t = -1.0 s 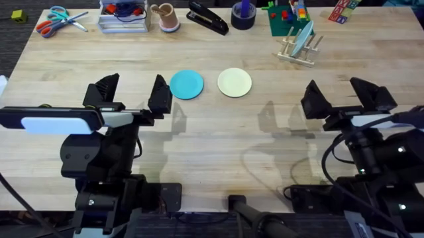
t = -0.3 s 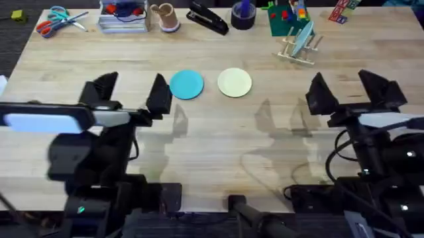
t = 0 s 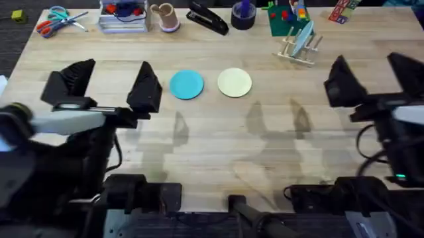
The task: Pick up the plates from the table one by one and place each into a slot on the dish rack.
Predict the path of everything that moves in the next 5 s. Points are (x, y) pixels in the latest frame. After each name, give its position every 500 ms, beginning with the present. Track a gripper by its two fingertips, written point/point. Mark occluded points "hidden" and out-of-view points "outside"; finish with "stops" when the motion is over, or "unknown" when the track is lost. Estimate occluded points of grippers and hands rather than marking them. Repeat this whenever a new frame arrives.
robot's left gripper: (92, 60)/(141, 62) (92, 67)/(140, 67) (110, 75)/(151, 75) (138, 77)/(140, 77) (153, 69)/(153, 69) (166, 67)/(166, 67) (172, 77)/(172, 77) (171, 82)/(171, 82) (173, 83)/(173, 83) (176, 82)/(176, 82) (179, 82)/(179, 82)
robot's right gripper: (344, 59)/(391, 57) (348, 54)/(397, 53) (332, 60)/(375, 59) (329, 61)/(370, 61) stops

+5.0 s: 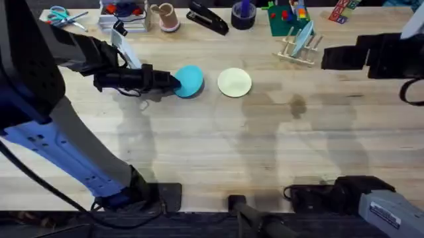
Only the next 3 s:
robot's right gripper: (328, 61)/(370, 61) (292, 56)/(323, 57) (230, 61)/(255, 60) (203, 67)/(225, 68) (187, 67)/(209, 71) (184, 75)/(202, 78) (193, 75)/(193, 75)

